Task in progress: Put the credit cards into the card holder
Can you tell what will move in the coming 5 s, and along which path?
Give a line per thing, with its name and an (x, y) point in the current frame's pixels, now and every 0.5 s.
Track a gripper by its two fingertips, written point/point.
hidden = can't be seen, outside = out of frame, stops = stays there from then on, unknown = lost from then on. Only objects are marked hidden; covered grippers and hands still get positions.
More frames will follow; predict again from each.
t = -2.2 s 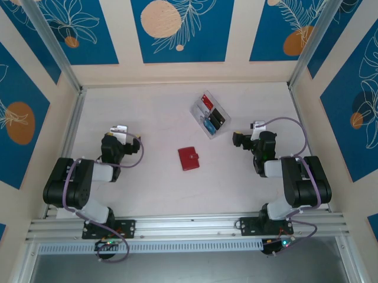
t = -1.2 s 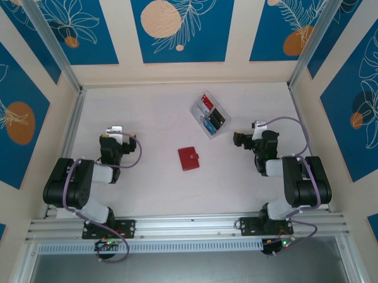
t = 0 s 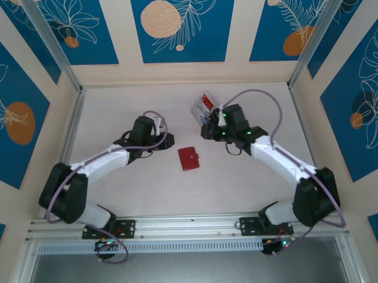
robot's left gripper: (171, 139)/(173, 139) (184, 145)/(184, 145) (182, 152)/(182, 152) (182, 153)/(182, 153) (182, 153)/(182, 153) (185, 155)/(185, 155) (185, 155)/(185, 155) (185, 156)/(185, 156) (185, 156)/(185, 156) (182, 157)/(185, 156) (169, 157)/(173, 156)
robot's right gripper: (204, 130)/(216, 131) (191, 148)/(200, 147) (188, 156)/(196, 153) (189, 158)/(195, 155) (200, 151)/(200, 151) (203, 155)/(210, 155) (191, 153)/(192, 153) (201, 157)/(202, 157) (197, 157)/(203, 159) (190, 157)/(200, 160) (185, 155)/(193, 157)

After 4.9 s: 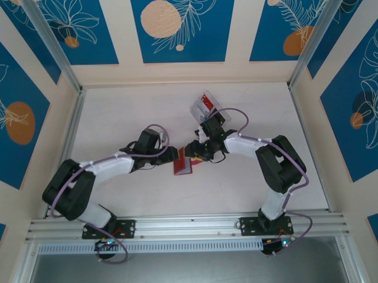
red card holder: (183, 162) (180, 162) (177, 163) stops
robot's left gripper: (172, 157)/(178, 155) (156, 166)/(156, 166) (149, 159)/(149, 159) (163, 156)/(163, 156) (162, 163)/(162, 163) (162, 163)/(162, 163) (162, 163)/(162, 163) (162, 163)/(163, 163) (165, 168)/(173, 169) (166, 170)/(175, 173) (173, 165)/(177, 167)
robot's right gripper: (185, 156)/(193, 158) (174, 154)/(180, 155) (166, 164)/(174, 163) (168, 162)/(177, 161) (171, 159)/(180, 158) (178, 157)/(182, 156) (177, 161)/(180, 160) (167, 161)/(173, 162) stops

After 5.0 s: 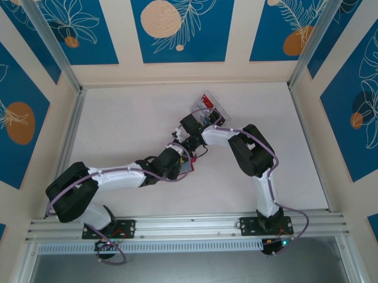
red card holder: (175, 165) (175, 165) (175, 165) (175, 165) (175, 166) (174, 166) (174, 166) (175, 166) (179, 165) (185, 166) (184, 166)
robot's left gripper: (173, 165)/(177, 167) (176, 165)/(176, 165) (179, 168)/(179, 168) (179, 170)/(179, 170) (177, 168)/(177, 168) (170, 172)/(174, 173) (151, 173)/(158, 173) (152, 172)/(152, 172) (160, 173)/(160, 173) (164, 169)/(164, 169) (162, 151)/(162, 151)
robot's right gripper: (165, 159)/(172, 162) (165, 158)/(174, 160) (170, 142)/(178, 145) (181, 156)/(182, 156) (181, 160)/(182, 160) (181, 160)/(181, 160) (181, 160)/(181, 160) (173, 160)/(173, 160) (171, 166)/(172, 166) (180, 157)/(181, 157) (188, 156)/(188, 156)

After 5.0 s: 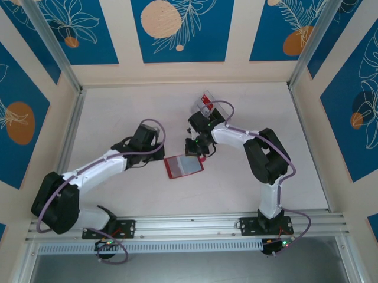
blue credit card: hidden hidden hidden hidden (209, 125) (209, 125) (209, 125) hidden hidden hidden (200, 139)
robot's left gripper: (162, 152)/(162, 152) (181, 160)/(181, 160) (177, 166)/(177, 166) stops
robot's right gripper: (188, 155)/(188, 155) (193, 159)/(193, 159) (194, 159)/(195, 159) (192, 147)/(198, 147) (206, 118)/(216, 117) (204, 123)/(211, 122) (206, 124)/(213, 122) (205, 127)/(210, 125) (207, 126)/(209, 125) (207, 123)/(207, 123) (203, 129)/(204, 129)

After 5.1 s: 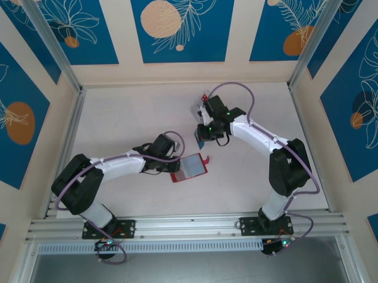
blue credit card: (200, 139) (190, 153) (187, 158) (187, 159) (187, 160) (186, 161) (186, 162) (185, 163) (185, 165) stops
robot's right gripper: (200, 137)/(200, 137) (190, 152)/(190, 152) (188, 157)/(188, 157) (189, 159)/(190, 159) (187, 160)/(187, 160) (188, 160)/(188, 160) (187, 160)/(187, 160) (185, 163)/(185, 163) (186, 166)/(186, 166) stops

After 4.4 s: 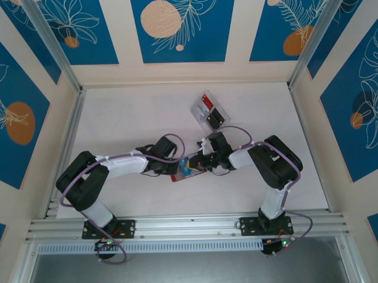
robot's left gripper: (175, 170)/(175, 170) (175, 170)/(175, 170) (175, 170)/(175, 170) (169, 164)/(169, 164) (169, 170)/(169, 170) stops
robot's right gripper: (187, 166)/(187, 167) (186, 167)/(186, 167) (182, 168)/(183, 168) (180, 168)/(182, 169) (180, 167)/(187, 169) (188, 167)/(189, 167) (189, 165)/(189, 165) (188, 168)/(188, 167) (186, 168)/(187, 168) (193, 156)/(194, 155) (194, 161)/(195, 161)

